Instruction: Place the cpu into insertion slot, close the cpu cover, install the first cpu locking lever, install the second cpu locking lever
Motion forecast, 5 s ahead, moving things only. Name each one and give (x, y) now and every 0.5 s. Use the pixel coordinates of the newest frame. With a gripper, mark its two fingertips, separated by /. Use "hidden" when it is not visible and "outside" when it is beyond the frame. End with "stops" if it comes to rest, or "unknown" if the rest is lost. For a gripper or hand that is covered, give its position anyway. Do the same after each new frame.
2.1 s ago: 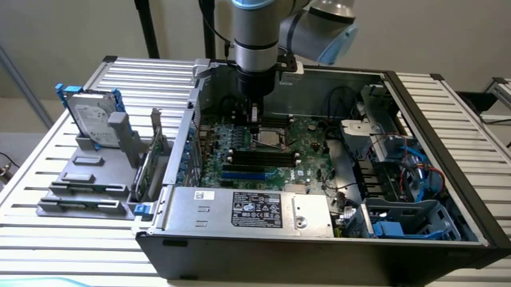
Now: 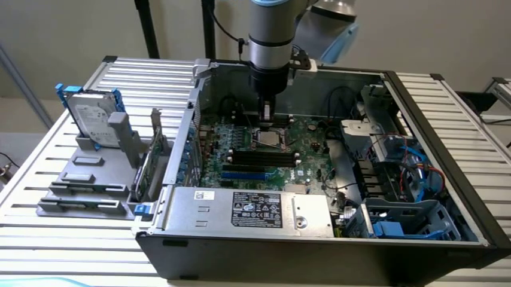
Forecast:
gripper: (264, 132)/(264, 131) (274, 129)/(274, 128) (284, 125)/(284, 125) (295, 121)/(295, 121) (306, 120)/(306, 120) (314, 121)/(314, 121) (314, 125)/(314, 124) (313, 128)/(313, 128) (312, 130)/(312, 130) (308, 130)/(308, 130) (304, 129)/(304, 129)

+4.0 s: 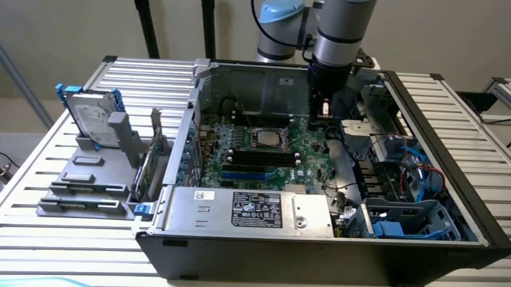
metal cpu cover: (298, 136) (294, 134) (291, 133) (288, 131) (283, 131) (273, 135) (270, 136) stops
gripper: (312, 130)/(312, 130) (308, 130)/(308, 130) (304, 129)/(304, 129) (298, 129)/(298, 128) (292, 128)/(292, 128) (285, 128)/(285, 127) (279, 127)/(279, 127) (275, 127)/(275, 127) (271, 129)/(271, 128) (268, 129)/(268, 129) (266, 130)/(266, 130)

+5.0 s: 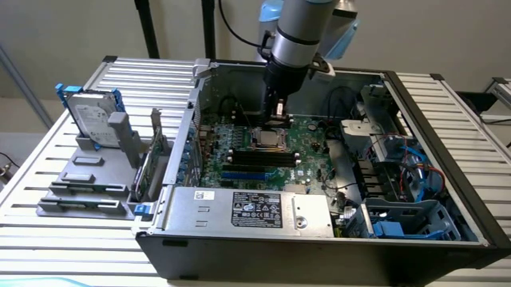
gripper: (266, 130)/(266, 130) (263, 130)/(263, 130) (258, 130)/(258, 130) (257, 133)/(257, 133) (255, 135)/(255, 135) (255, 136)/(255, 136) (254, 138)/(254, 138) stops

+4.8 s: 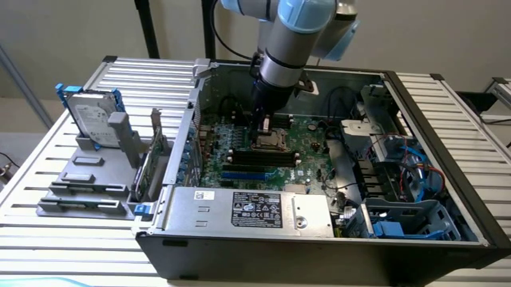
gripper: (252, 140)/(252, 140) (249, 139)/(249, 139) (245, 139)/(245, 138) (244, 138)/(244, 138) (244, 138)/(244, 138) (244, 138)/(244, 138) (242, 138)/(242, 138) (241, 136)/(241, 136) (240, 133)/(240, 133) (240, 131)/(240, 130) (240, 128)/(240, 128)

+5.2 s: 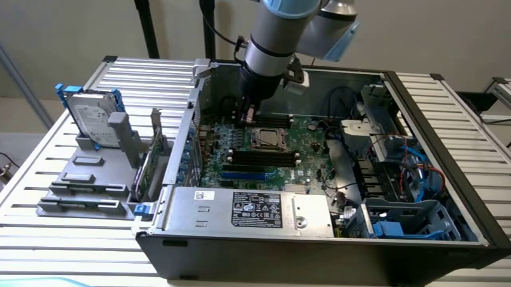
gripper: (241, 128)/(241, 128) (242, 127)/(242, 127) (240, 128)/(240, 128) (235, 127)/(235, 127) (233, 124)/(233, 124) (233, 120)/(233, 120) (233, 118)/(233, 118) (234, 118)/(234, 117) stops

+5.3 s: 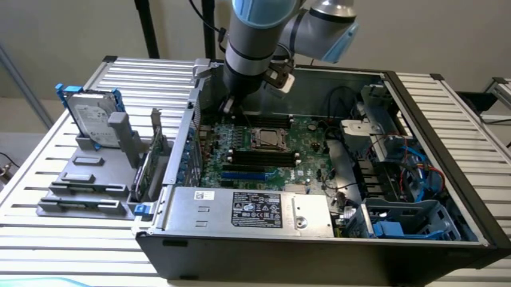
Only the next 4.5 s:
cpu locking lever: (247, 117) (247, 117) (247, 117) (248, 116) (253, 116) (259, 118) (263, 120) stops
gripper: (233, 113)/(234, 113) (234, 111)/(235, 110) (235, 107)/(235, 107) (239, 107)/(240, 107) (247, 107)/(247, 107) (256, 108)/(256, 107) (258, 108)/(259, 108) (258, 111)/(258, 111) (258, 114)/(258, 114) (257, 117)/(257, 117)

